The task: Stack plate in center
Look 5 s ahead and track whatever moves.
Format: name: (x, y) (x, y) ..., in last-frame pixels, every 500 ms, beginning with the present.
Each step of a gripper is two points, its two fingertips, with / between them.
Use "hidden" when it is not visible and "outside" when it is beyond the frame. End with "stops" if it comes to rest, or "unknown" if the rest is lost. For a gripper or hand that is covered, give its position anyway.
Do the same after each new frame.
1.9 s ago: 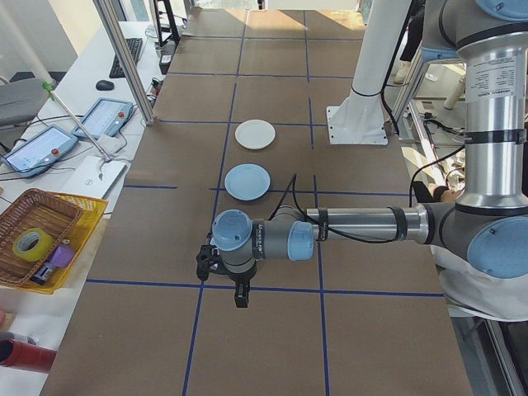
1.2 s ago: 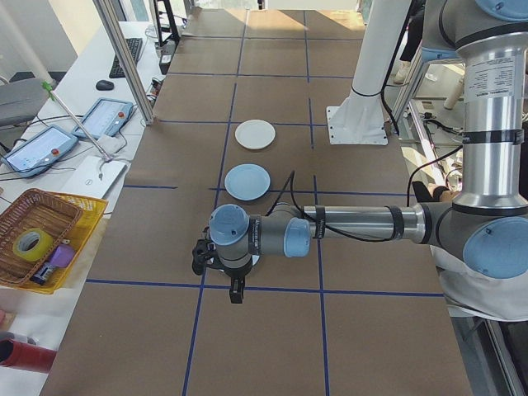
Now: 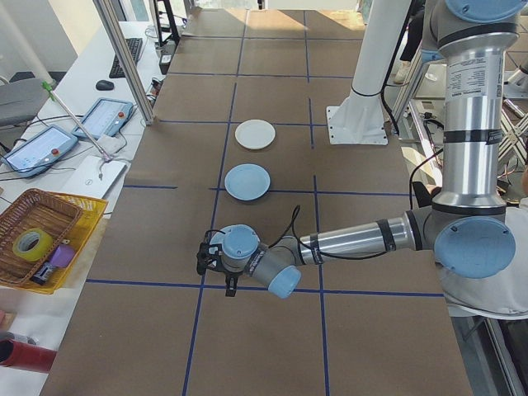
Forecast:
light blue plate: (236, 248) (236, 248) (236, 248) (239, 235) (240, 215) (235, 186) (241, 183) (247, 181) stops
black robot gripper: (230, 296)/(231, 290) (231, 285)/(232, 278) (232, 282)/(233, 276) (234, 269)/(235, 263) (235, 248)/(236, 243) (235, 218)/(235, 213) (241, 208)/(241, 203) (247, 198)/(247, 193) (255, 178)/(255, 173) (263, 159)/(263, 154) (264, 154)/(264, 150)

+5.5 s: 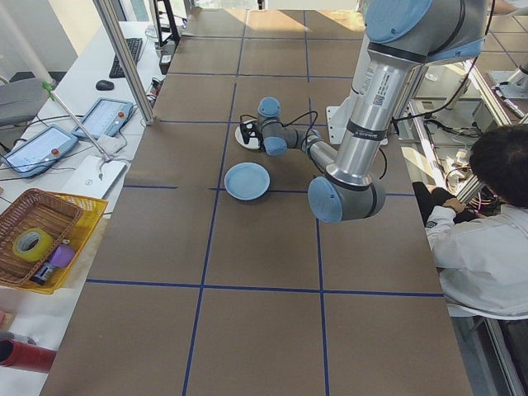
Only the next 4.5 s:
white plate: (255, 134) (252, 144) (250, 155) (248, 165) (247, 173) (247, 180) stops
black robot gripper: (263, 152)/(263, 148) (256, 165)/(256, 160) (249, 178)/(249, 173) (243, 191)/(243, 186) (239, 205)/(239, 200) (232, 223)/(232, 217) (213, 256)/(215, 250) (207, 275)/(209, 269) (211, 282)/(213, 276) (215, 290)/(216, 283)

